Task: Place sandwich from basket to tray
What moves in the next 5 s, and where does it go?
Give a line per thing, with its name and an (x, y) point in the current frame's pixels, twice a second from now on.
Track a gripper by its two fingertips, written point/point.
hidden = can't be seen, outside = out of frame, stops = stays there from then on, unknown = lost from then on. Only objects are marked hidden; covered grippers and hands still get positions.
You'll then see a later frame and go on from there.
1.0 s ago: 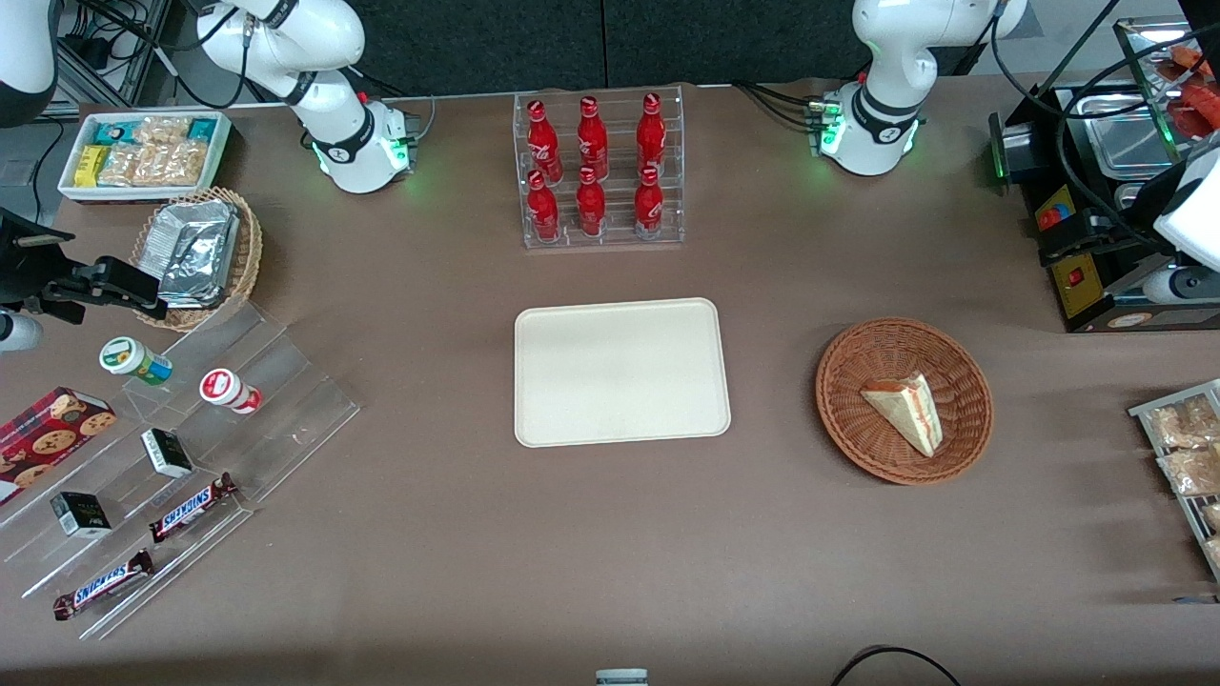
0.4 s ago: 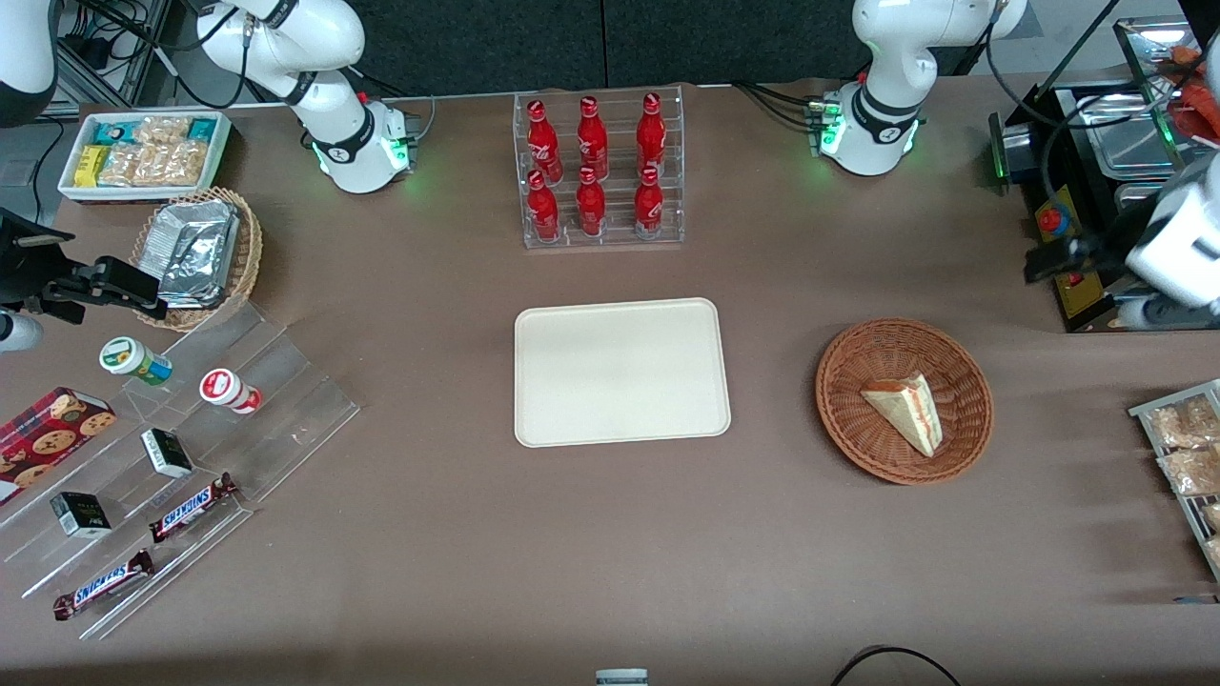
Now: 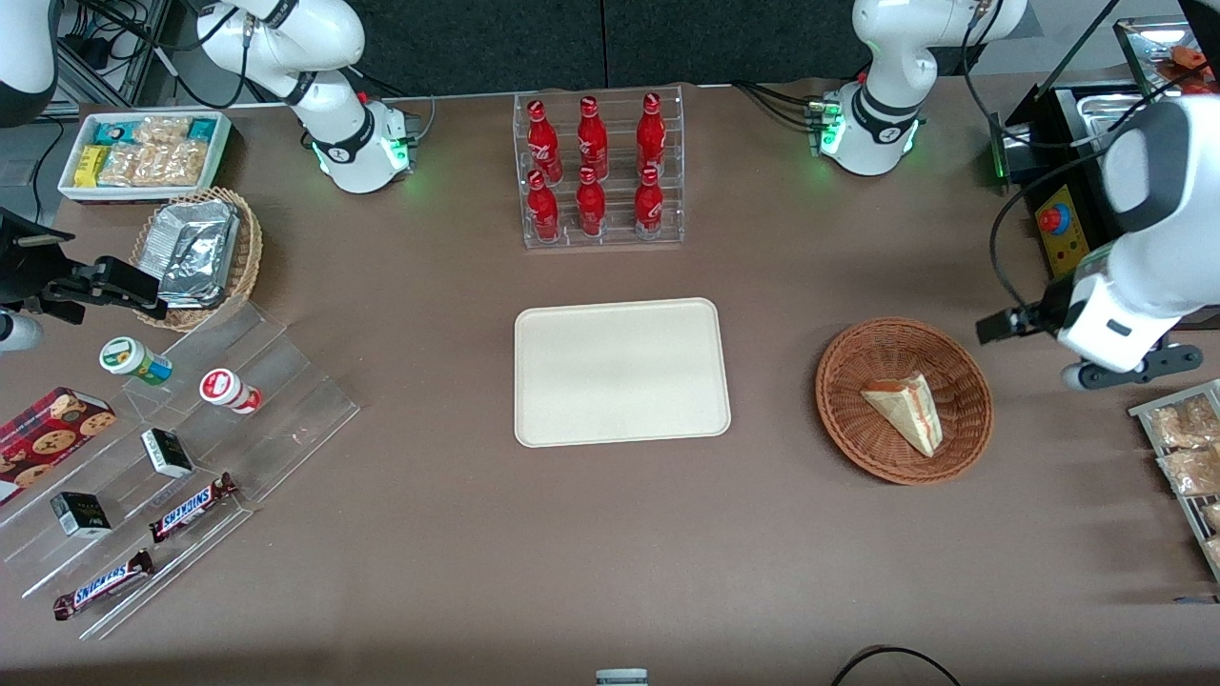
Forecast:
triangular sandwich: (907, 410) (907, 410) (907, 410) (907, 410) (909, 408) (913, 402) (917, 396) (886, 382) (815, 370) (723, 363) (654, 367)
gripper: (984, 336)/(1048, 322) (942, 389)/(988, 361) (912, 399)/(952, 369) (899, 410)/(938, 381) (893, 414)/(931, 386) (895, 411)/(920, 391) (903, 398)/(914, 389) (903, 364)/(912, 360) (807, 340)/(816, 338) (704, 329)/(713, 328) (643, 338)/(652, 337)

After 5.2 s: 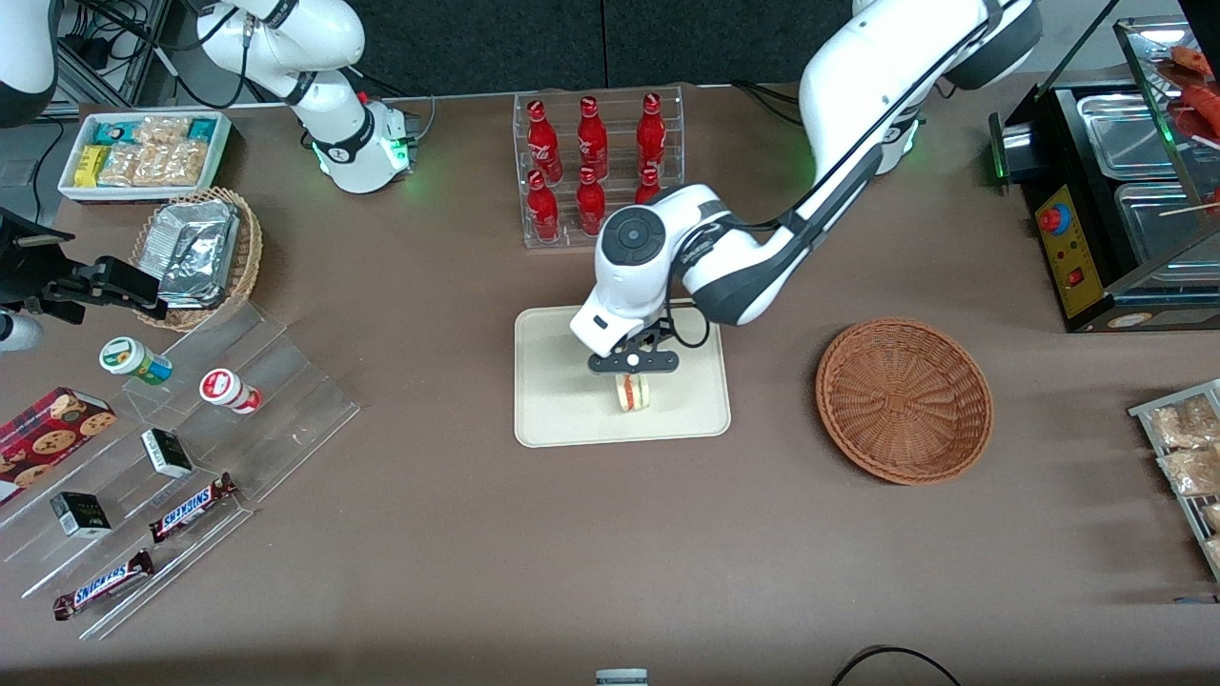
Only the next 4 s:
gripper: (625, 349)/(634, 348) (614, 359)/(623, 358) (611, 359)/(620, 359) (601, 356)/(645, 354) (624, 363)/(679, 346) (697, 372)/(755, 347) (785, 357)/(851, 336) (934, 327)/(1011, 317) (1014, 281)/(1097, 282)

